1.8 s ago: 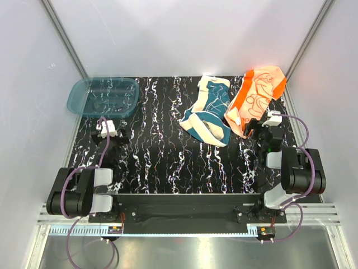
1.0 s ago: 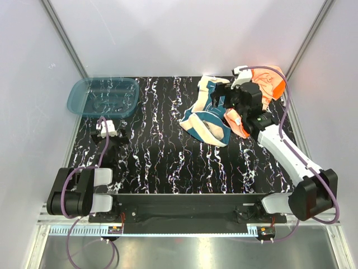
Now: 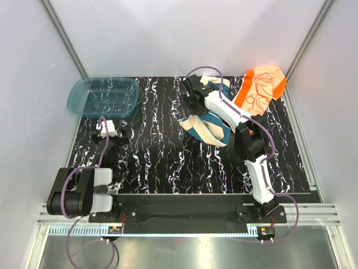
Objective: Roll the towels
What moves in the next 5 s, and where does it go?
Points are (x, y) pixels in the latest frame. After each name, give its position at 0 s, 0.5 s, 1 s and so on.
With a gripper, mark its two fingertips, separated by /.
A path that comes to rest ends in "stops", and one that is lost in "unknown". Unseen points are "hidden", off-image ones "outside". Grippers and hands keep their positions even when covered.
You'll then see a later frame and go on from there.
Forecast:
teal and beige towel: (208, 113) (208, 113) (208, 113) (203, 109) (196, 117) (194, 119) (194, 119) (194, 119) (187, 130) (179, 145) (170, 160)
robot's left gripper: (103, 132)/(122, 129) (103, 132)/(122, 129) (103, 132)/(122, 129) (100, 129)/(119, 124) (109, 125)/(125, 117) (111, 128)/(129, 123) (114, 136)/(132, 133) (115, 136)/(134, 134) (114, 139)/(133, 137) (107, 144)/(126, 140) (108, 145)/(128, 141)
robot's right gripper: (186, 118)/(199, 115) (190, 118)/(201, 115) (194, 119)/(196, 118) (192, 108)/(192, 108) (191, 133)/(201, 129) (189, 144)/(202, 141) (191, 145)/(203, 145) (194, 151)/(195, 152) (154, 158)/(154, 158) (133, 167)/(151, 159) (210, 122)/(227, 125)

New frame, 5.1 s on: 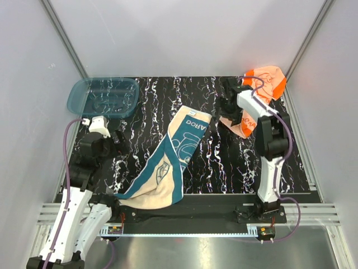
teal and beige towel: (167, 164) (167, 164) (167, 164) (167, 164) (167, 164) (167, 164) (171, 164) (177, 164) stops
orange towel: (256, 99) (262, 101) (266, 102) stops
robot's right gripper: (215, 121)/(231, 125) (251, 115)/(264, 123) (192, 108)/(207, 109) (172, 122)/(184, 121) (162, 137)/(172, 134) (168, 139)/(169, 139) (189, 141)/(189, 141) (216, 170)/(233, 173) (191, 108)/(208, 109) (191, 114)/(204, 113) (192, 114)/(198, 113)

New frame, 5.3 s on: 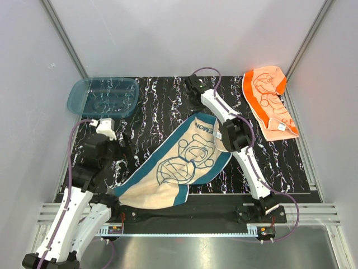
teal and beige towel: (177, 164) (190, 166) (193, 166) (193, 166) (193, 165) (190, 150) (183, 134) (182, 157) (183, 152) (183, 148) (183, 147)
robot's left gripper: (115, 146)/(135, 145) (122, 152)/(141, 150) (118, 156)/(136, 149) (114, 168)/(130, 157) (124, 158)/(124, 158) (110, 115)/(110, 115) (86, 118)/(86, 118) (112, 109)/(112, 109) (115, 115)/(115, 115) (109, 113)/(118, 111) (95, 114)/(110, 107)
robot's right gripper: (197, 113)/(197, 113) (244, 123)/(244, 123) (242, 128)/(242, 128) (237, 127)/(237, 127) (237, 127)/(237, 127) (252, 104)/(252, 104) (286, 113)/(286, 113) (256, 111)/(256, 111) (238, 118)/(238, 118) (234, 108)/(248, 115) (245, 107)/(262, 115)

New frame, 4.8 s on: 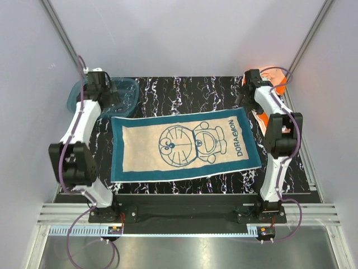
robot's left gripper: (99, 106)/(115, 101) (104, 150)/(114, 139) (110, 172)/(117, 164) (113, 180)/(120, 173) (117, 184)/(123, 176) (120, 178)/(120, 178) (121, 170)/(121, 170) (124, 165)/(124, 165) (123, 164)/(123, 164) stops
robot's right gripper: (241, 107)/(257, 113) (229, 122)/(247, 128) (223, 127)/(241, 132) (227, 130)/(243, 135) (226, 131)/(242, 137) (225, 132)/(242, 137) (246, 140)/(260, 150) (254, 154)/(263, 162) (255, 160)/(257, 162) stops

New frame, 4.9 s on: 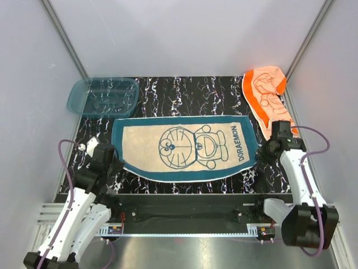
teal and beige towel: (185, 147) (186, 149) (184, 136) (184, 132) (184, 130) (185, 126) (185, 126) (185, 126) (184, 126) (182, 128) (178, 134)
robot's left gripper: (121, 163)/(121, 163) (120, 155)/(120, 155) (123, 128)/(123, 128) (123, 120)/(123, 120) (123, 121)/(123, 121) (120, 122)/(129, 116) (110, 112)/(125, 103) (108, 150)/(122, 139) (112, 150)/(124, 138) (118, 144)/(118, 144) (107, 148)/(107, 148)
robot's right gripper: (256, 159)/(256, 159) (255, 150)/(255, 150) (252, 122)/(252, 122) (250, 114)/(250, 114) (247, 110)/(247, 110) (244, 100)/(255, 112) (253, 104)/(266, 117) (246, 123)/(259, 133) (244, 129)/(252, 135) (247, 133)/(247, 133) (244, 151)/(244, 151)

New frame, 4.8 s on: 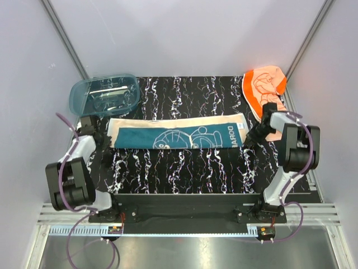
teal and beige towel: (178, 133) (178, 138) (178, 141) (178, 141) (178, 141) (171, 141) (159, 141) (156, 141) stops
robot's left gripper: (109, 145)/(109, 145) (104, 160)/(111, 149) (131, 125)/(147, 119) (177, 130)/(194, 133) (161, 130)/(179, 134) (143, 135)/(162, 139) (131, 134)/(151, 137) (127, 141)/(147, 142) (151, 142)/(166, 142) (157, 145)/(171, 145) (162, 145)/(168, 145)
robot's right gripper: (245, 145)/(245, 145) (240, 150)/(251, 161) (252, 137)/(266, 150) (251, 149)/(260, 158) (250, 152)/(253, 155) (234, 133)/(234, 133) (178, 121)/(178, 121) (156, 140)/(173, 143) (212, 118)/(229, 127) (220, 133)/(238, 140) (220, 135)/(238, 142)

